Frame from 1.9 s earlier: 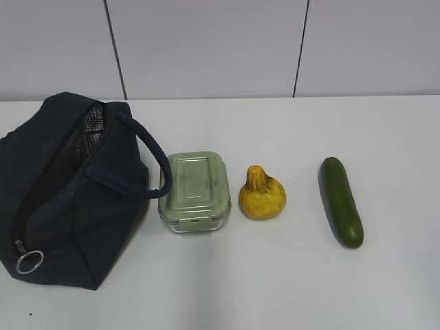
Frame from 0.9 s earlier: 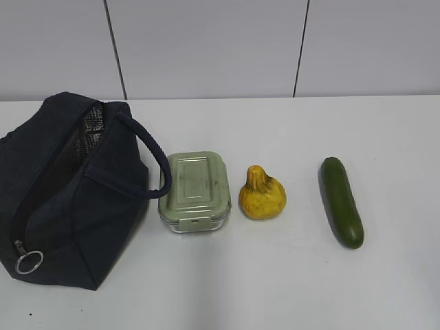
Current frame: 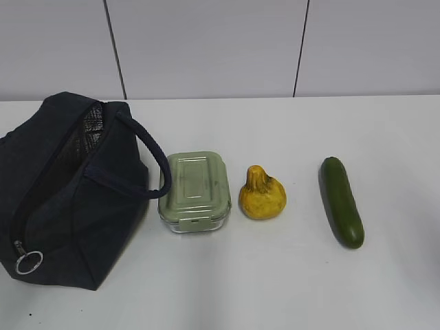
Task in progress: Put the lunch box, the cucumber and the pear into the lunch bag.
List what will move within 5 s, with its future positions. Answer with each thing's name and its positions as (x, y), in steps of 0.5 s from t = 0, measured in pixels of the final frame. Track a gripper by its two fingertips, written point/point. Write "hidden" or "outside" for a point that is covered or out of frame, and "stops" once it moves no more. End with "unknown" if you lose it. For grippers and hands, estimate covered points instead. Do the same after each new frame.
green cucumber: (342, 202) (342, 202) (342, 202) (342, 202) (342, 202) (342, 202) (342, 202) (243, 169) (145, 136) (67, 109) hidden
robot's left gripper: outside outside outside outside/(17, 185) (13, 184)/(14, 184) stops
robot's right gripper: outside outside (407, 147)/outside (394, 146)/(427, 140) (369, 150)/(400, 146) (330, 159)/(360, 154) (321, 198)/(353, 193) (302, 156)/(324, 154) (89, 34)/(118, 46) (47, 116)/(74, 123) (44, 135)/(85, 140)

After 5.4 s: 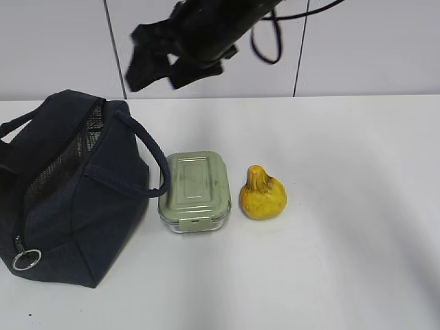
yellow pear: (262, 195) (262, 195) (262, 195) (263, 195) (248, 189) (177, 146) (106, 104) hidden hidden hidden hidden
robot's right gripper: (131, 86)/(167, 85) (236, 141)/(267, 133) (231, 166)/(260, 155) (242, 192)/(268, 178) (250, 188)/(266, 179) (256, 169)/(262, 165) (113, 33)/(122, 34) (55, 125)/(63, 123) (98, 104)/(129, 97) (239, 143)/(262, 146) (212, 169)/(232, 176)

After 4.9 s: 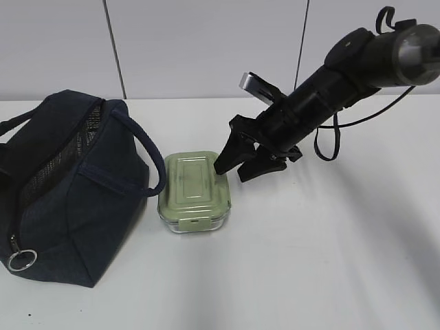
dark blue lunch bag: (73, 190) (73, 190) (73, 190) (73, 190) (73, 190) (75, 191) (84, 186) (100, 177) (99, 176) (100, 177) (102, 177)
green-lidded lunch box: (195, 191) (195, 191) (195, 191) (202, 190) (200, 113) (132, 100) (97, 127) (117, 161) (119, 168) (127, 171) (135, 175)
robot's left gripper: (7, 183)/(7, 183) (6, 184)/(7, 184) (6, 184)/(7, 184) (6, 184)/(6, 184) (6, 184)/(6, 184) (12, 180)/(12, 180) (29, 167)/(29, 167) (52, 149)/(52, 149) (59, 155)/(59, 155) stops
robot's right gripper: (216, 170)/(236, 177) (208, 167)/(232, 175) (204, 180)/(226, 190) (209, 181)/(220, 187) (223, 106)/(234, 112) (111, 46)/(128, 55) (113, 115)/(131, 118) (141, 149)/(158, 150) (93, 141)/(124, 149) (105, 123)/(138, 127) (161, 124)/(193, 120)

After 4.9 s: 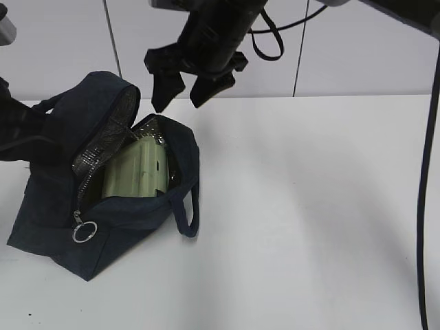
dark blue lunch bag: (102, 177) (102, 177) (100, 177) (130, 157) (161, 137) (183, 140) (192, 157) (196, 158) (191, 160) (193, 163) (238, 167)
green-lidded lunch box: (135, 175) (135, 175) (134, 176) hidden hidden (194, 137) (200, 153) hidden hidden hidden hidden
robot's left gripper: (58, 156)/(58, 156) (56, 155)/(56, 155) (54, 156)/(54, 156) (54, 156)/(54, 156) (77, 149)/(78, 149) (142, 152)/(142, 152) (156, 156)/(156, 156) (164, 167)/(164, 168) (139, 160)/(150, 162) (127, 144)/(145, 147) (118, 108)/(137, 111)
robot's right gripper: (155, 108)/(188, 104) (172, 151)/(200, 146) (168, 162)/(194, 158) (174, 176)/(175, 175) (186, 83)/(187, 83) (219, 101)/(220, 101) (244, 90)/(245, 90) (184, 127)/(185, 127) (186, 129)/(192, 128) (186, 97)/(207, 93) (224, 69)/(246, 64)

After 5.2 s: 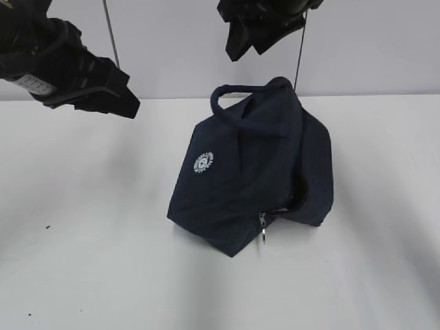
robot's left gripper: (118, 107)/(137, 110) (119, 107)/(137, 111) (134, 105)/(151, 112) (146, 111)/(161, 119) stops
robot's right gripper: (229, 55)/(252, 50) (270, 84)/(292, 75) (322, 192)/(345, 181) (307, 229)/(328, 218) (276, 277)/(287, 267) (272, 277)/(283, 268) (263, 279)/(273, 271) (269, 303)/(277, 288) (320, 247)/(334, 239) (302, 276)/(315, 265) (264, 271)/(280, 258)

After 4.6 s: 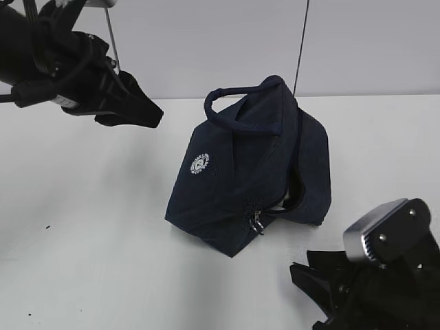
robot's right gripper: (297, 278)/(311, 265) (262, 269)/(277, 258) (243, 250)/(260, 239) (236, 243)/(253, 233) (242, 246)/(259, 237) (240, 242)/(256, 233) (239, 237)/(253, 229) (240, 236)/(252, 229) (241, 235)/(251, 229) (241, 235)/(251, 229) (244, 233)/(247, 231)

